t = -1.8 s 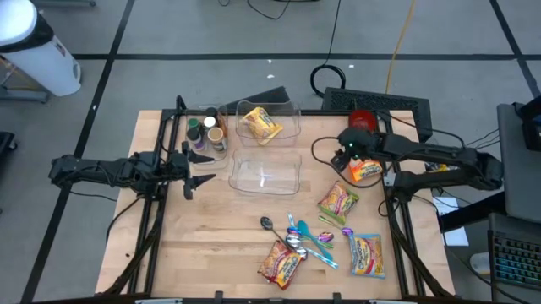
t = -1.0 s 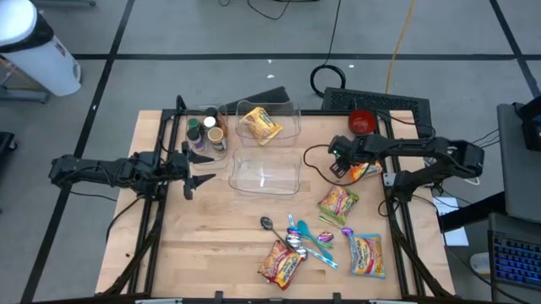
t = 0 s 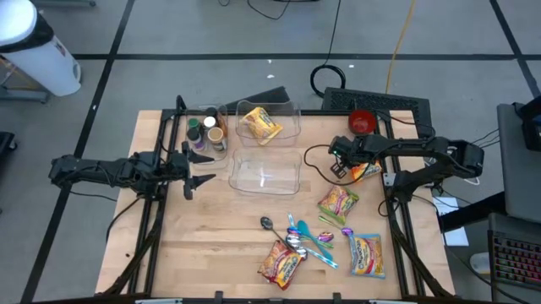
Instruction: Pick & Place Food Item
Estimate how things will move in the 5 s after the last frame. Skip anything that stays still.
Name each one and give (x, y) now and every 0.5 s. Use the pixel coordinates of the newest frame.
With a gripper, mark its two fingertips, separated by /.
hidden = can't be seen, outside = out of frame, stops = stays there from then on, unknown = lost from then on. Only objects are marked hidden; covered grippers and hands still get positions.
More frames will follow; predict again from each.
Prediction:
orange ramen packet: (363, 165) (358, 160) (342, 146) (325, 131) (309, 117) (292, 110) (286, 122) (284, 125) (280, 123) stops
robot's right gripper: (347, 156)/(347, 156) (341, 149)/(341, 149) (332, 133)/(332, 133) (323, 111)/(323, 111) (311, 99)/(311, 99) (287, 95)/(287, 95) (283, 111)/(283, 111) (285, 112)/(286, 107) (281, 122)/(284, 113) (282, 122)/(285, 116) (280, 128)/(282, 123)

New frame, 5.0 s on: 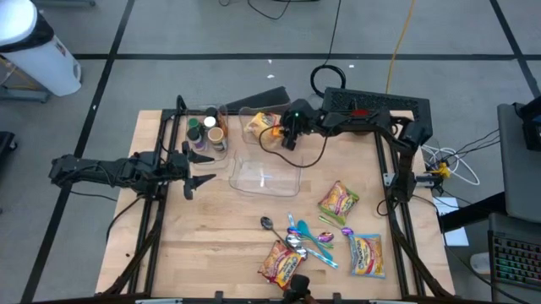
robot's right gripper: (280, 128)/(282, 123) (285, 124)/(287, 119) (289, 199)/(289, 198) (290, 208)/(290, 208) (290, 191)/(290, 191) (291, 184)/(291, 184) (320, 220)/(319, 211) (350, 241)/(352, 231) (349, 243)/(351, 233) (354, 247)/(356, 239) (354, 242)/(354, 242)

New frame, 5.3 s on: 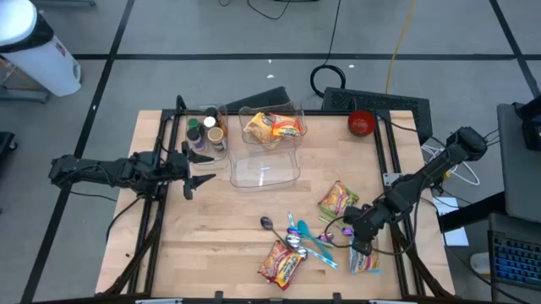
blue ramen packet: (364, 254) (353, 244) (326, 208) (315, 169) (317, 150) (314, 152) (310, 153) (309, 155) (309, 156) (311, 158) (292, 155)
robot's left gripper: (215, 160)/(217, 175) (215, 160)/(217, 175) (215, 159)/(216, 174) (206, 146)/(203, 159) (208, 136)/(212, 150) (245, 140)/(251, 155) (283, 153)/(289, 169) (295, 154)/(301, 170) (296, 157)/(299, 166) (299, 166)/(299, 168) (283, 162)/(283, 163)
robot's right gripper: (355, 242)/(355, 242) (356, 244)/(356, 244) (326, 203)/(326, 203) (331, 155)/(331, 155) (326, 142)/(326, 142) (323, 141)/(323, 141) (320, 145)/(320, 145) (319, 147)/(319, 147) (319, 147)/(319, 147) (319, 147)/(319, 147) (322, 152)/(325, 142)

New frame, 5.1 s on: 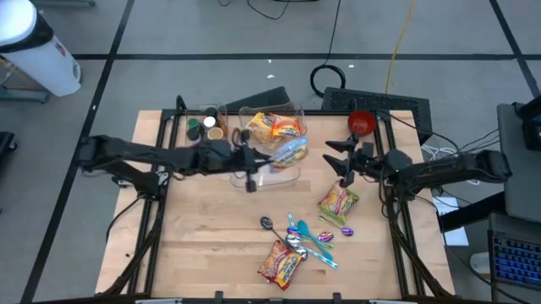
blue ramen packet: (287, 155) (265, 130) (260, 117) (261, 115) (263, 116) (265, 116) (270, 121) (267, 121) (264, 121) (262, 121) (260, 123)
robot's left gripper: (276, 158)/(276, 159) (252, 132)/(252, 133) (250, 114)/(251, 114) (261, 114)/(261, 114) (260, 116)/(260, 117) (263, 107)/(263, 107) (267, 116)/(267, 116) (259, 120)/(259, 120) (256, 123)/(256, 123) (247, 123)/(248, 123) (247, 122)/(249, 124)

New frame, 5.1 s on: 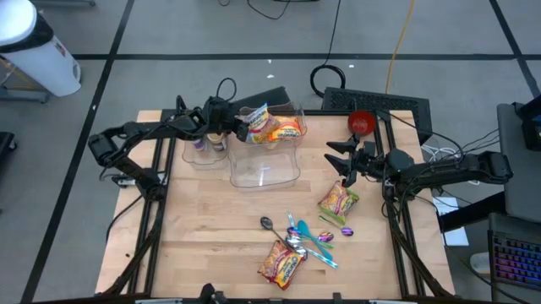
green ramen packet: (338, 203) (338, 203) (338, 203) (341, 202) (347, 200) (351, 198) (353, 198) (355, 198) (360, 199) (360, 198) (344, 185)
robot's left gripper: (247, 122)/(250, 124) (246, 109)/(252, 115) (252, 114)/(258, 120) (256, 119)/(261, 125) stops
robot's right gripper: (326, 152)/(328, 142) (326, 152)/(328, 142) (321, 170)/(320, 159) (328, 200)/(331, 190) (340, 223)/(345, 214) (363, 208)/(371, 201) (342, 190)/(348, 181) (333, 193)/(338, 183) (340, 190)/(345, 183) (348, 194)/(352, 188) (342, 187)/(342, 187)

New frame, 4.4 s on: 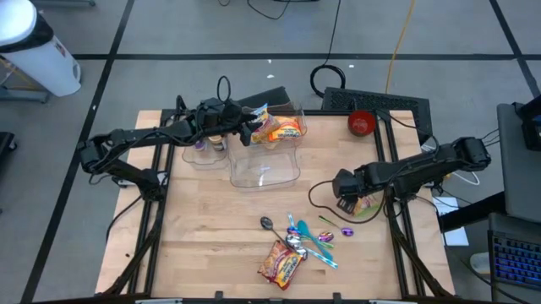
green ramen packet: (363, 200) (347, 187) (331, 175) (317, 160) (314, 156) (314, 157) (311, 161) (305, 146) (297, 127) (289, 115) (287, 120)
robot's left gripper: (257, 116)/(263, 123) (258, 116)/(263, 123) (264, 114)/(268, 121) (281, 124)/(284, 134) (303, 144)/(306, 155) (306, 143)/(308, 159) (305, 145)/(306, 154) (303, 146)/(303, 147) (293, 118)/(293, 119) (285, 107)/(285, 107) (283, 116)/(283, 116)
robot's right gripper: (347, 195)/(351, 189) (346, 189)/(346, 188) (329, 171)/(329, 171) (315, 155)/(315, 155) (313, 151)/(313, 151) (313, 152)/(313, 152) (310, 156)/(310, 156) (311, 157)/(313, 155) (313, 167)/(319, 155) (318, 164)/(324, 153) (318, 164)/(323, 153)

